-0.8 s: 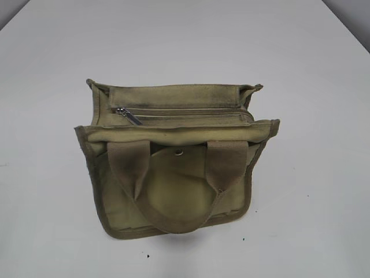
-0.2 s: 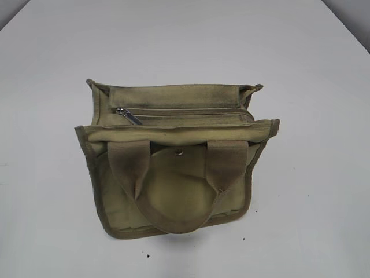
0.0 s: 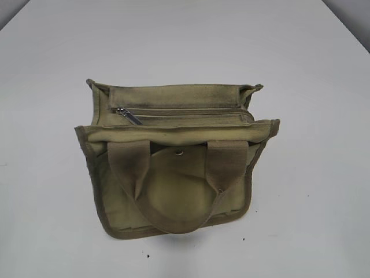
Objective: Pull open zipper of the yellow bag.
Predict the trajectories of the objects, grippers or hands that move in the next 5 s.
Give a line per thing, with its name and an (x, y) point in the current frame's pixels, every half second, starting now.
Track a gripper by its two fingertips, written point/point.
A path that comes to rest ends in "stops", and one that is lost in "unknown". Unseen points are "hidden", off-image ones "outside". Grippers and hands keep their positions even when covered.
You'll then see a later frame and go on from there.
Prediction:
robot's left gripper: outside outside outside (27, 118)/(36, 105) (97, 110)/(108, 98) (126, 109)/(135, 101) (128, 102)/(130, 101) (135, 87)/(136, 87) (142, 87)/(142, 87) (146, 91)/(146, 91) (129, 90)/(129, 89)
robot's right gripper: outside outside outside outside (242, 111)/(269, 81) (177, 107)/(199, 76) (156, 95)/(179, 65) (140, 104)/(155, 82) (141, 114)/(152, 96) (155, 120)/(155, 120) (235, 116)/(235, 116)

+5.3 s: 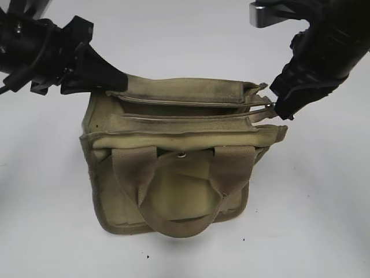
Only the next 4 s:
robot's left gripper: (126, 89)/(126, 89) (107, 73)/(123, 63) outside outside stops
robot's right gripper: (291, 117)/(291, 117) (275, 112)/(306, 100) outside outside stops

